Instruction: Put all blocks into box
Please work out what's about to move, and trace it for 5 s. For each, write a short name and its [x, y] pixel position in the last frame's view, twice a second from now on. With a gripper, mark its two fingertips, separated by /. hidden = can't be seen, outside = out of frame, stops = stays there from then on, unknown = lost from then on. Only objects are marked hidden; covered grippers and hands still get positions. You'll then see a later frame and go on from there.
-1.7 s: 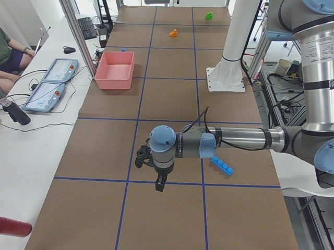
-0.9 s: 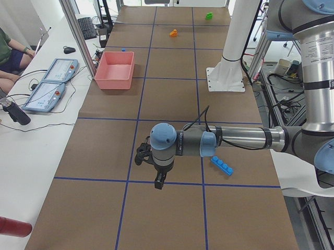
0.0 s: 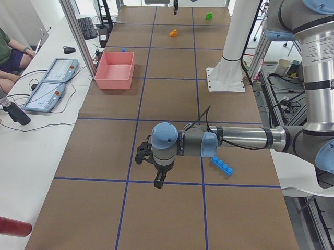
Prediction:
orange block: [173, 33] [173, 33] [173, 33] [173, 34] [170, 34] [157, 33] [143, 31] [133, 40] [122, 50] [119, 54] [120, 56]
robot's right gripper: [176, 14]/[175, 10] [177, 26]/[176, 22] [177, 34]/[175, 29] [177, 35]/[176, 31] [176, 34]/[175, 32] [165, 32]/[164, 31] [148, 32]/[147, 30] [129, 41]/[129, 39] [123, 53]/[123, 50] [123, 56]/[124, 53] [123, 56]/[124, 52]

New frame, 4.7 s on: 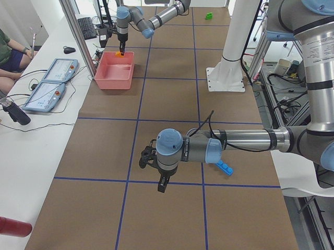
orange block: [120, 54] [121, 57] [122, 61] stops
purple block: hidden hidden hidden hidden [169, 136] [169, 136] [169, 136] [169, 137] [165, 126] [161, 116] [147, 101]
robot's left gripper: [163, 188]/[170, 170] [163, 188]/[170, 170] [152, 179]/[160, 161] [142, 155]/[150, 139] [151, 140]/[158, 126] [161, 136]/[165, 124] [167, 140]/[170, 128] [169, 140]/[171, 135] [169, 138]/[171, 134] [163, 120]/[164, 115] [148, 90]/[149, 86]
robot's right gripper: [123, 55]/[124, 53] [123, 56]/[124, 51] [121, 54]/[123, 48] [126, 47]/[128, 40] [140, 36]/[141, 30] [158, 29]/[157, 23] [166, 28]/[164, 23] [166, 28]/[164, 23] [166, 28]/[164, 23] [165, 28]/[163, 24] [163, 29]/[161, 24]

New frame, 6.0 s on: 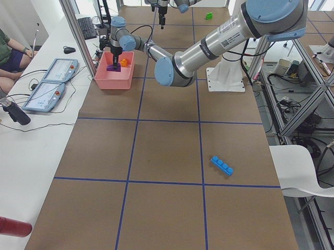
purple block: [114, 68] [115, 75] [116, 81] stops
small blue block: hidden hidden hidden [123, 51] [123, 51] [123, 51] [123, 51] [121, 49] [118, 47] stops
robot's left gripper: [116, 69]/[116, 66] [113, 72]/[114, 68] [117, 73]/[120, 65] [125, 85]/[129, 76] [139, 105]/[145, 95] [142, 106]/[148, 96] stops
robot's right gripper: [163, 29]/[161, 24] [162, 29]/[161, 24] [161, 30]/[159, 26] [150, 37]/[148, 32] [135, 42]/[136, 36] [127, 48]/[129, 42] [125, 53]/[127, 48] [126, 55]/[127, 51] [120, 49]/[121, 47] [113, 42]/[114, 41] [120, 48]/[121, 46]

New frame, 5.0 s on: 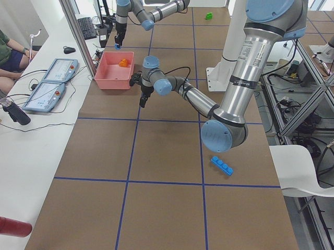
small blue block: [117, 46] [121, 48] [124, 51] [127, 53] [128, 59] [129, 65] stops
robot's left gripper: [143, 107]/[148, 97] [143, 106]/[148, 97] [143, 106]/[148, 96] [143, 106]/[148, 96] [143, 106]/[148, 97] [145, 109]/[150, 99] [156, 125]/[163, 115] [173, 147]/[179, 135] [188, 155]/[195, 143] [202, 158]/[210, 148] [213, 165]/[222, 155]
robot's right gripper: [119, 48]/[121, 46] [128, 52]/[129, 50] [130, 55]/[131, 52] [129, 54]/[130, 52] [129, 55]/[130, 50] [130, 51]/[132, 44] [141, 38]/[142, 32] [159, 25]/[158, 19] [178, 15]/[176, 9] [191, 12]/[189, 7] [194, 11]/[192, 7]

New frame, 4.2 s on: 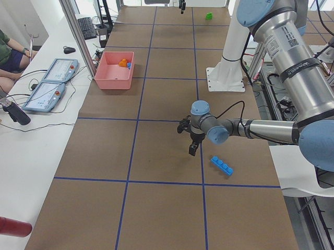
long blue block: [222, 166] [222, 166] [222, 166] [223, 165] [222, 162] [214, 153] [199, 134] [185, 112] [174, 94] [163, 76] [148, 65]
robot's left gripper: [193, 155]/[199, 144] [207, 161]/[215, 152] [214, 166]/[223, 156] [216, 167]/[224, 159] [218, 164]/[221, 161] [210, 155]/[213, 151] [194, 135]/[196, 131] [180, 114]/[182, 110] [170, 91]/[171, 87] [160, 78]/[161, 75] [145, 64]/[146, 61]
robot's right gripper: [182, 14]/[180, 8] [193, 11]/[191, 7] [194, 11]/[192, 7] [194, 11]/[192, 7] [193, 11]/[191, 7] [193, 11]/[191, 7] [191, 12]/[189, 7] [189, 12]/[187, 8] [189, 12]/[187, 8] [191, 13]/[189, 8] [193, 12]/[191, 8]

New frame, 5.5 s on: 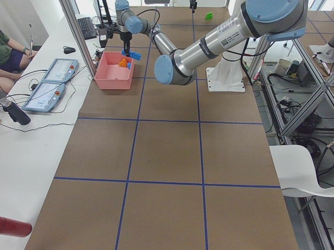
long blue block: [131, 54] [127, 62] [123, 70] [120, 76] stops
robot's left gripper: [128, 57]/[129, 54] [120, 59]/[120, 56] [117, 64]/[116, 61] [117, 64]/[117, 56] [121, 63]/[121, 55] [130, 70]/[133, 62] [135, 94]/[142, 85] [133, 116]/[143, 107] [132, 123]/[144, 114] stops
robot's right gripper: [194, 12]/[191, 8] [194, 12]/[192, 8] [194, 12]/[192, 8] [194, 12]/[192, 8] [195, 12]/[192, 8] [198, 13]/[195, 9] [201, 14]/[199, 10] [207, 14]/[203, 10] [212, 13]/[207, 10] stops

